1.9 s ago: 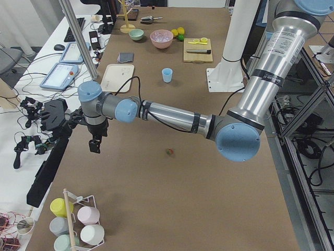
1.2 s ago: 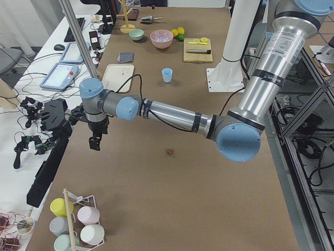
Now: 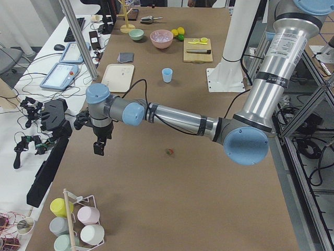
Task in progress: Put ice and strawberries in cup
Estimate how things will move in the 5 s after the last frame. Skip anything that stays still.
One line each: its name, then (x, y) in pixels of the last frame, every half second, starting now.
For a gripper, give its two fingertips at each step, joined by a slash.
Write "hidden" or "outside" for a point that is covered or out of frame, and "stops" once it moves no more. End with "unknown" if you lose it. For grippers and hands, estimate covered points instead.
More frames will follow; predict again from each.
robot's left gripper: (102, 155)/(109, 140) (101, 153)/(109, 139) (101, 152)/(109, 137) (100, 150)/(108, 136) (97, 148)/(106, 134) stops
robot's right gripper: (153, 9)/(151, 4) (153, 9)/(151, 4) (153, 14)/(152, 10) (154, 25)/(154, 22) (156, 35)/(157, 31) (158, 41)/(159, 36) (158, 40)/(158, 36) (157, 41)/(158, 36) (157, 41)/(157, 37) (157, 42)/(158, 38) (158, 43)/(159, 39)

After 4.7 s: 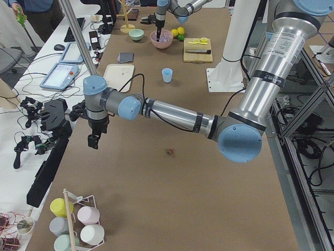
clear ice cube: (158, 40) (157, 39) (156, 38) (156, 38) (157, 43) (158, 48) (159, 53) (162, 60) (165, 67) hidden hidden
robot's right gripper: (158, 43)/(158, 38) (158, 43)/(158, 40) (157, 41)/(158, 40) (154, 36)/(154, 35) (148, 37)/(148, 36) (152, 46)/(152, 45) (158, 55)/(158, 54) (161, 65)/(160, 64) (164, 69)/(163, 68) (166, 69)/(163, 66) (160, 56)/(156, 53)

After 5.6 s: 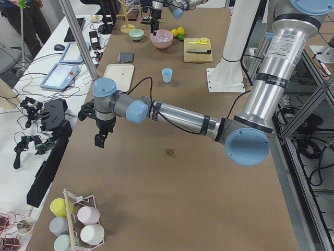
clear ice cube: (161, 41) (161, 41) (161, 41) (161, 41) (161, 41) (161, 41) (160, 40) (158, 38) (156, 35) (155, 36) (157, 43)
robot's right gripper: (154, 37)/(151, 35) (157, 30)/(156, 27) (159, 29)/(159, 26) (159, 36)/(160, 32) (160, 40)/(160, 36) (160, 43)/(161, 38) (160, 43)/(160, 40) (159, 40)/(159, 39) (156, 35)/(156, 34) (151, 35)/(151, 34) (152, 43)/(152, 42)

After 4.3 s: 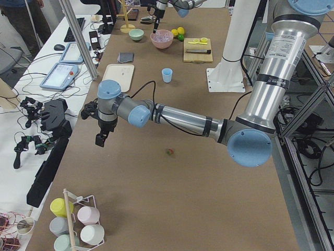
clear ice cube: (154, 33) (156, 40) (158, 46) (159, 53) (162, 58) (164, 63) hidden hidden hidden hidden hidden
robot's left gripper: (102, 146)/(111, 133) (102, 145)/(112, 132) (105, 142)/(114, 129) (105, 140)/(115, 128) (105, 139)/(115, 126) (106, 139)/(116, 126) (107, 139)/(117, 127) (107, 140)/(117, 127) (107, 139)/(117, 126) (107, 136)/(117, 124) (107, 134)/(117, 122)
robot's right gripper: (154, 34)/(154, 33) (151, 39)/(151, 38) (154, 47)/(153, 46) (159, 55)/(158, 54) (164, 61)/(162, 59) (164, 64)/(163, 63) (164, 68)/(162, 67) (164, 70)/(162, 68) (164, 66)/(159, 62) (159, 55)/(155, 52) (158, 40)/(154, 37)

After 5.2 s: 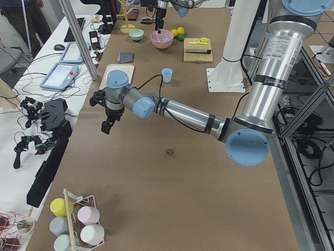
clear ice cube: (164, 40) (164, 40) (164, 40) (164, 40) (164, 40) (164, 40) (164, 40) (159, 36) (152, 31) (150, 34) (152, 41)
robot's right gripper: (159, 34)/(156, 32) (160, 30)/(159, 27) (162, 35)/(161, 32) (164, 39)/(163, 36) (165, 42)/(164, 38) (165, 42)/(164, 39) (164, 41)/(163, 40) (159, 35)/(159, 34) (152, 31)/(151, 30) (149, 35)/(148, 34) (152, 43)/(151, 42)

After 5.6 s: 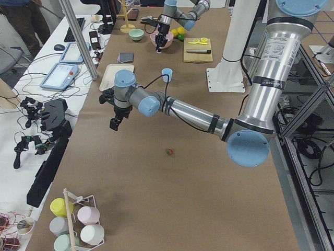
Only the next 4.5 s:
clear ice cube: (158, 52) (160, 58) (162, 64) hidden hidden hidden hidden hidden hidden hidden
robot's left gripper: (116, 130)/(126, 119) (117, 130)/(126, 118) (118, 129)/(128, 117) (119, 130)/(128, 119) (120, 131)/(129, 119) (121, 132)/(130, 120) (124, 135)/(133, 123) (126, 136)/(134, 123) (130, 142)/(138, 129) (141, 148)/(148, 134)
robot's right gripper: (158, 53)/(156, 52) (163, 60)/(161, 59) (163, 65)/(161, 64) (164, 69)/(162, 68) (168, 70)/(163, 67) (166, 62)/(160, 59) (155, 45)/(149, 43) (148, 26)/(143, 24) (149, 19)/(145, 16) (151, 17)/(147, 14)

